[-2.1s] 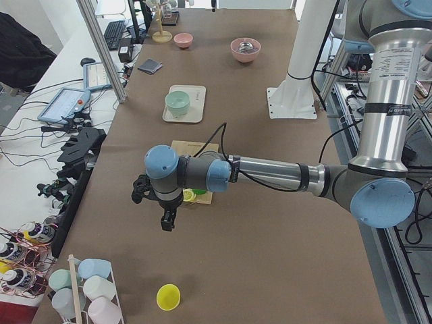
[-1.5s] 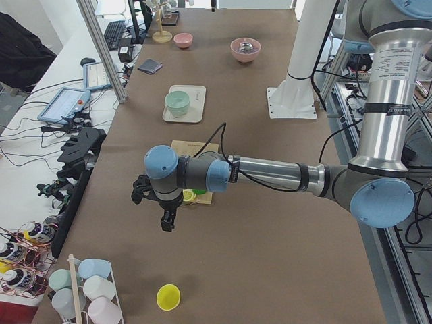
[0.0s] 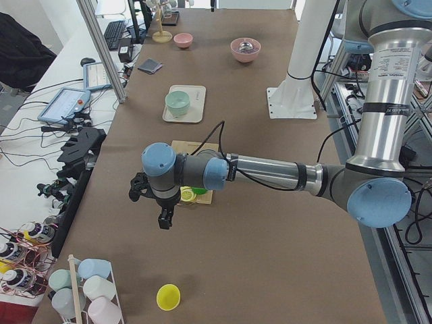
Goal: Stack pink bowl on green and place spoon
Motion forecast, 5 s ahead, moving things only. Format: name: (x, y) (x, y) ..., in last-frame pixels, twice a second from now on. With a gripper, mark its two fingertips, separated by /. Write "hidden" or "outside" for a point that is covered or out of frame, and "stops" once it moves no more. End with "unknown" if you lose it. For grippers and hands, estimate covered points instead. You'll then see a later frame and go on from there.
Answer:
robot's left gripper: (169, 224)/(176, 201) (168, 223)/(175, 200) (168, 223)/(175, 200) (168, 223)/(175, 200) (166, 219)/(173, 196) (155, 196)/(164, 174) (147, 189)/(159, 170) (144, 193)/(156, 173) (147, 189)/(157, 170) (154, 186)/(162, 168) (162, 182)/(169, 165)
robot's right gripper: (213, 11)/(214, 6) (213, 11)/(214, 6) (212, 11)/(213, 6) (212, 11)/(213, 6) (211, 11)/(212, 5) (201, 13)/(201, 8) (189, 21)/(189, 16) (185, 32)/(186, 26) (188, 37)/(189, 32) (186, 38)/(187, 35) (183, 37)/(183, 37)

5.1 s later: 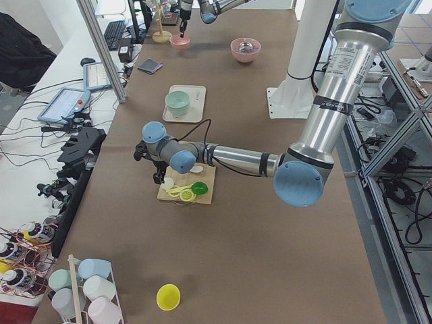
small pink bowl: (180, 42) (177, 41) (174, 41) (173, 41) (173, 41) (173, 42) (173, 42) (173, 49) (172, 60) (172, 69) (173, 76)
white spoon: (189, 168) (189, 168) (189, 168) (189, 168) (189, 168) (189, 168) (190, 168) (186, 158) (179, 144) (176, 141) (176, 147)
robot's left gripper: (163, 182)/(170, 165) (164, 176)/(171, 161) (169, 176)/(175, 161) (175, 177)/(180, 163) (178, 173)/(182, 160) (181, 172)/(184, 162) (184, 169)/(185, 166) (185, 162)/(186, 159) (174, 143)/(175, 141) (169, 137)/(169, 134) (169, 136)/(169, 136)
robot's right gripper: (183, 37)/(183, 37) (178, 36)/(179, 36) (177, 36)/(177, 36) (177, 37)/(177, 37) (177, 37)/(177, 37) (177, 37)/(177, 37) (177, 38)/(177, 38) (175, 39)/(176, 39) (174, 53)/(175, 53) (174, 66)/(175, 66) (176, 76)/(176, 76)

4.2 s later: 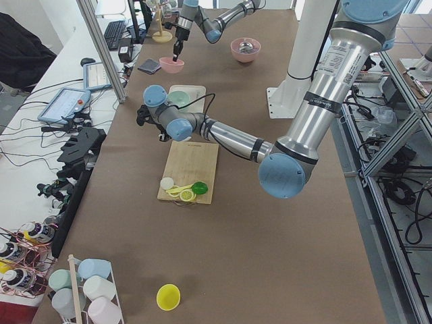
small pink bowl: (171, 65) (172, 72) (173, 80) stops
white spoon: (175, 138) (176, 144) (176, 150) stops
robot's left gripper: (170, 138)/(171, 135) (169, 136)/(169, 136) (169, 136)/(169, 136) (168, 137)/(168, 137) (167, 134)/(167, 134) (165, 136)/(164, 133) (168, 149)/(167, 141) (177, 155)/(176, 148) (179, 155)/(178, 148) (178, 156)/(177, 149) (176, 158)/(175, 152)
robot's right gripper: (175, 60)/(175, 60) (175, 72)/(175, 72) (177, 77)/(177, 77) stops

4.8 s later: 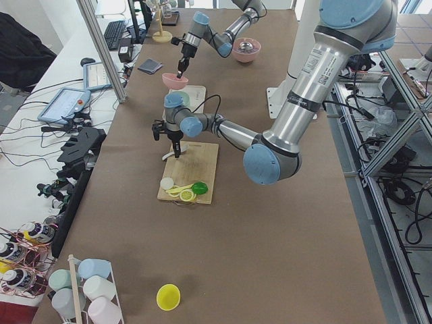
small pink bowl: (175, 82) (176, 81) (176, 80) (177, 81) (176, 85) (176, 89) (176, 92) (177, 95) (177, 97) stops
white spoon: (175, 152) (173, 149) (170, 146) (168, 143) (168, 140) (168, 137) (167, 129) (165, 117) (163, 104) (165, 96) (171, 93)
robot's left gripper: (177, 158)/(176, 151) (176, 157)/(175, 152) (172, 155)/(171, 152) (167, 145)/(166, 142) (166, 138)/(166, 135) (166, 139)/(166, 136) (167, 140)/(166, 137) (166, 139)/(166, 136) (164, 111)/(164, 107) (165, 98)/(165, 94) (175, 93)/(176, 89)
robot's right gripper: (179, 78)/(179, 78) (179, 78)/(179, 77) (179, 77)/(179, 77) (181, 77)/(181, 77) (183, 82)/(184, 82) (180, 85)/(180, 85) (179, 85)/(179, 85) (178, 84)/(180, 83) (174, 70)/(178, 69) (172, 56)/(175, 56) (171, 51)/(174, 51)

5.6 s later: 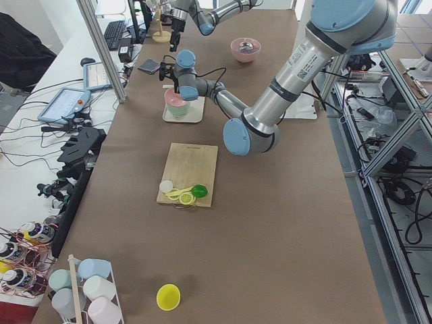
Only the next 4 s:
white spoon: (177, 88) (174, 94) (172, 97) stops
robot's left gripper: (175, 90)/(176, 86) (170, 91)/(171, 85) (163, 96)/(165, 80) (158, 117)/(160, 100) (149, 169)/(159, 152) (161, 202)/(171, 184) (162, 215)/(172, 196) (164, 224)/(172, 203) (169, 222)/(175, 199)
robot's right gripper: (172, 52)/(175, 51) (172, 52)/(175, 51) (172, 48)/(174, 48) (178, 35)/(178, 33) (191, 27)/(190, 23) (203, 16)/(200, 9) (203, 16)/(201, 10) (202, 15)/(201, 9) (200, 13)/(200, 8)

